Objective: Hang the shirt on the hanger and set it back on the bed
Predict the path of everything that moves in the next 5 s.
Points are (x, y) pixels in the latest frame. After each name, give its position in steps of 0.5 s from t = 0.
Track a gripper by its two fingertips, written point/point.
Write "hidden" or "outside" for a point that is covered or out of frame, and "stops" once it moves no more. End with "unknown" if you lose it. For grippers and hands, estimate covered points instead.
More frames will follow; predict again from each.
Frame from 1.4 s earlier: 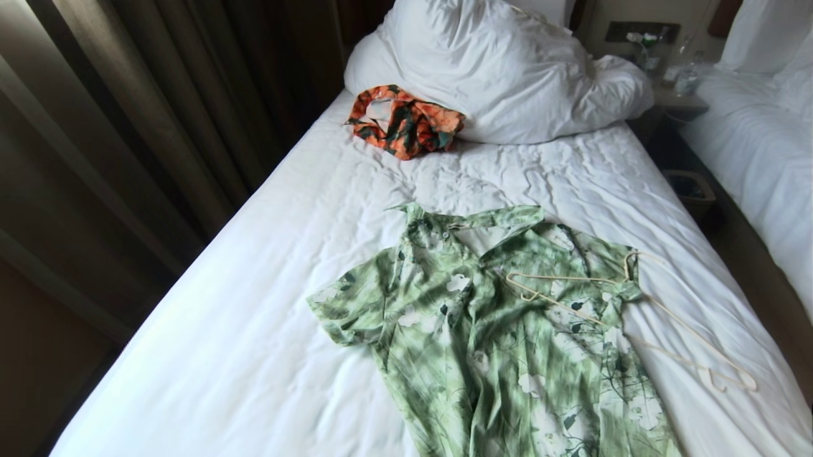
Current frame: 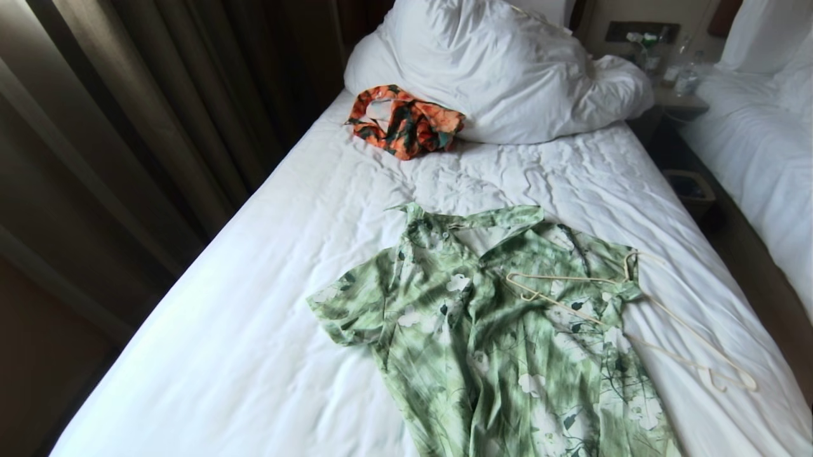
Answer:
robot's right gripper: outside outside outside (771, 276)/(772, 276) (742, 292)/(743, 292) (752, 319)/(753, 319) (726, 307)/(726, 307) (682, 298)/(686, 302) (658, 295)/(662, 305) (638, 304)/(641, 314) (628, 307)/(631, 318)

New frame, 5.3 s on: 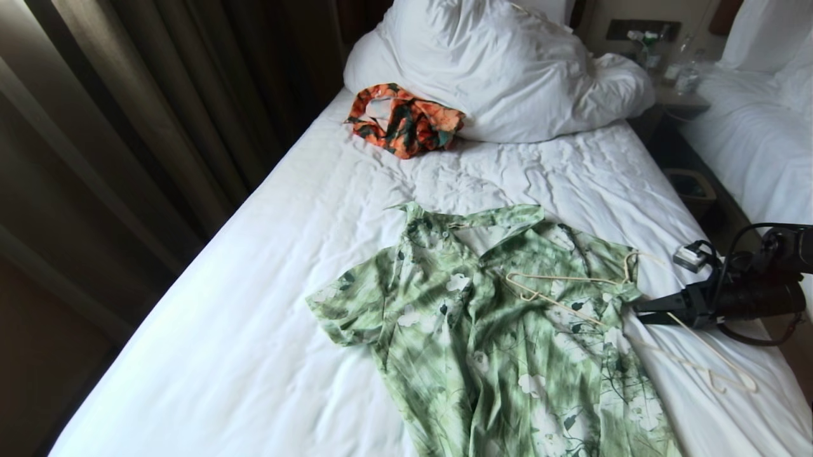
cream wire hanger: (633, 315) (639, 303) (646, 291) (653, 278) (663, 258) (645, 241) (638, 233) (661, 207) (666, 191) (674, 189) (701, 196)
robot's left gripper: outside outside outside outside outside outside outside outside (122, 387)/(123, 387) (311, 268)/(312, 268) (396, 231)/(397, 231)
robot's right gripper: (626, 309)/(630, 320) (627, 312)/(628, 317) (632, 305)/(632, 306) (653, 280)/(653, 280) (670, 266)/(670, 265) (659, 247)/(658, 245) (658, 247)/(657, 245) (680, 224)/(679, 221) (680, 205)/(680, 202) (686, 199)/(686, 196) (709, 204)/(709, 202)

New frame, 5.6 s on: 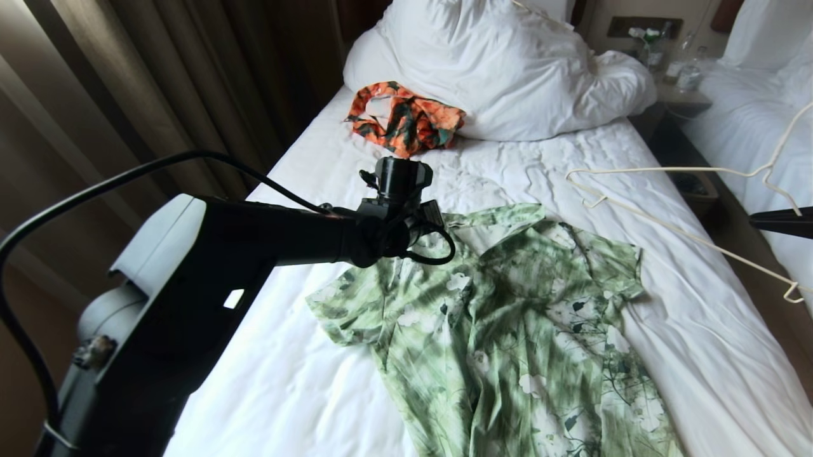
cream wire hanger: (734, 208) (739, 218) (749, 222) (745, 227) (733, 228) (721, 228) (685, 232) (642, 237) (631, 231) (610, 225) (586, 222)
robot's left gripper: (410, 221)/(430, 215) (419, 223)/(457, 215) (406, 215)/(450, 217) (404, 222)/(449, 224) (415, 220)/(423, 220) (419, 213)/(420, 213) (424, 208)/(424, 208) (447, 209)/(448, 209) (462, 222)/(463, 221) stops
robot's right gripper: (739, 216)/(739, 214) (742, 228)/(742, 226) (758, 230)/(759, 228) (757, 234)/(757, 232) (756, 234)/(756, 232) (746, 235)/(746, 233) (695, 242)/(695, 240) (655, 241)/(655, 239) (648, 237)/(648, 235) (622, 236)/(622, 234) (603, 227)/(603, 225)

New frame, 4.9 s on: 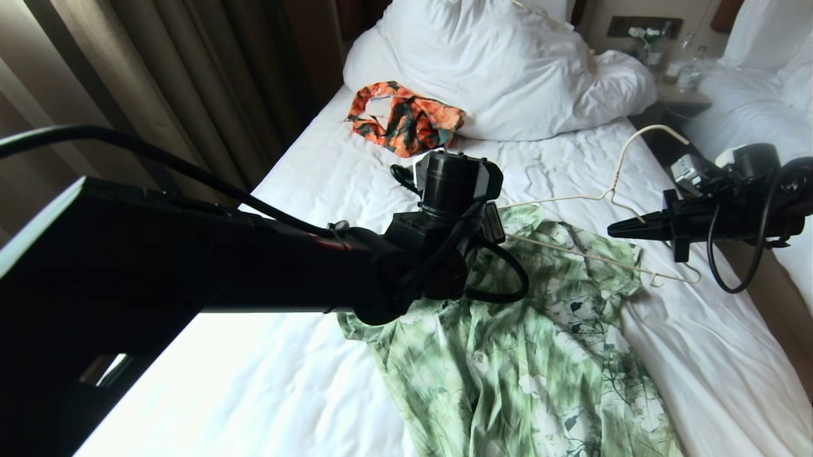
green floral shirt: (511, 333) (511, 331) (511, 330) (511, 330) (512, 330) (514, 330) (525, 331) (530, 328) (523, 326) (514, 324) (512, 323)
cream wire hanger: (588, 220) (578, 233) (582, 241) (594, 243) (596, 245) (598, 245) (587, 237) (569, 233) (560, 232) (553, 232) (551, 232)
robot's left gripper: (466, 217)/(467, 217) (466, 205)/(467, 205) (458, 200)/(459, 200) (454, 198)/(455, 197) (459, 200)/(460, 199) (461, 171)/(462, 171) (510, 165)/(511, 165) (555, 157)/(556, 157) (626, 183)/(628, 183) (636, 193)/(638, 193) (620, 213)/(677, 217)
robot's right gripper: (604, 227)/(604, 225) (592, 244)/(592, 242) (599, 250)/(599, 248) (609, 255)/(609, 253) (611, 256)/(611, 254) (614, 261)/(614, 258) (604, 247)/(603, 245) (575, 248)/(575, 246) (573, 240)/(573, 238) (566, 245)/(565, 242) (567, 242)/(566, 239)

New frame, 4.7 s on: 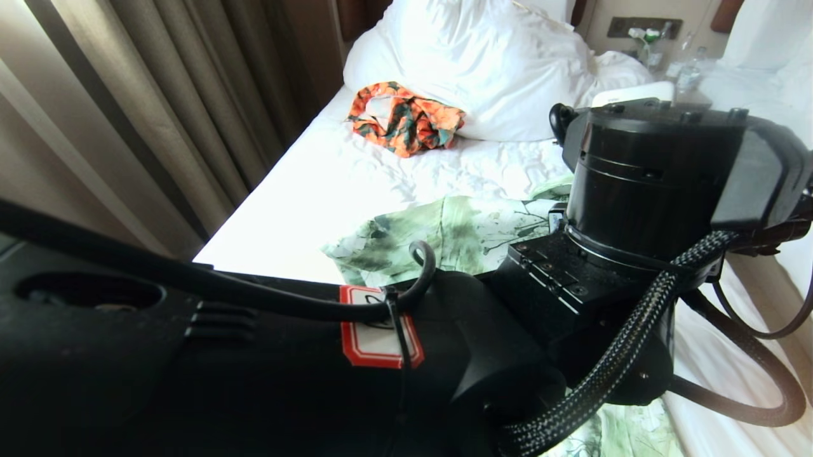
green floral shirt: (512, 324) (512, 323) (511, 321) (499, 324) (478, 334) (458, 344) (437, 354) (432, 359) (429, 363) (429, 365) (433, 368)
cream wire hanger: (551, 232) (550, 231) (547, 230) (521, 235) (467, 251) (431, 266) (404, 280) (396, 285) (391, 288) (392, 288) (398, 298)
robot's left gripper: (634, 201)/(636, 201) (619, 228)/(697, 238) (578, 287)/(681, 316) (521, 273)/(526, 275) (349, 195)/(354, 196) (261, 222)/(320, 271) (308, 198)/(385, 264) (351, 224)/(431, 305) (379, 241)/(459, 325) (402, 255)/(449, 302) (423, 279)/(427, 283)
robot's right gripper: (566, 245)/(565, 242) (567, 241)/(566, 238) (567, 235)/(566, 232) (551, 242)/(550, 239) (507, 255)/(506, 251) (485, 263)/(484, 259) (466, 284)/(464, 280) (460, 288)/(459, 283) stops

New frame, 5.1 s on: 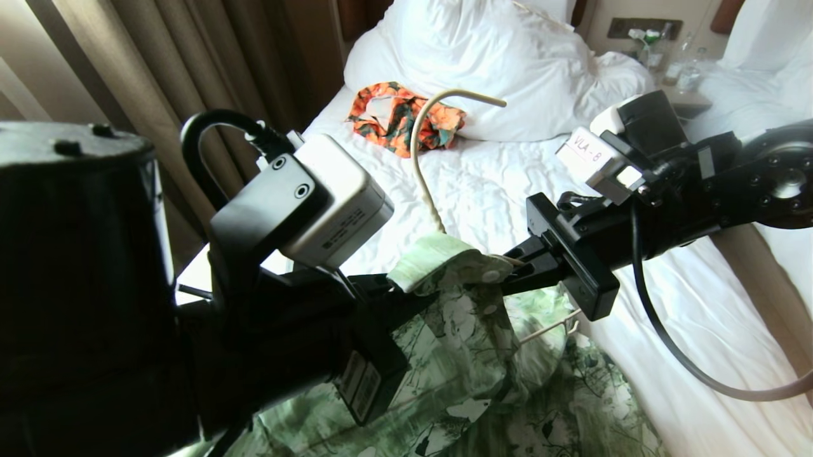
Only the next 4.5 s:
green floral shirt: (434, 369) (433, 364) (423, 347) (413, 334) (409, 329) (414, 337) (436, 360) (449, 375) (485, 400) (518, 409)
cream wire hanger: (400, 301) (400, 287) (398, 251) (386, 226) (380, 217) (387, 236) (421, 280) (437, 291) (460, 332) (480, 390)
robot's left gripper: (423, 278)/(427, 283) (422, 274)/(427, 279) (411, 230)/(416, 234) (404, 219)/(409, 222) (399, 212)/(404, 215) (406, 232)/(412, 235) (443, 278)/(448, 283) (463, 295)/(467, 300) (469, 339)/(474, 344) (491, 414)/(495, 419)
robot's right gripper: (457, 288)/(455, 283) (472, 306)/(450, 249) (506, 233)/(510, 186) (589, 215)/(616, 189) (631, 281)/(632, 280) (626, 174)/(627, 175) (590, 146)/(591, 147) (548, 165)/(548, 165) (513, 169)/(513, 170) (503, 209)/(503, 210)

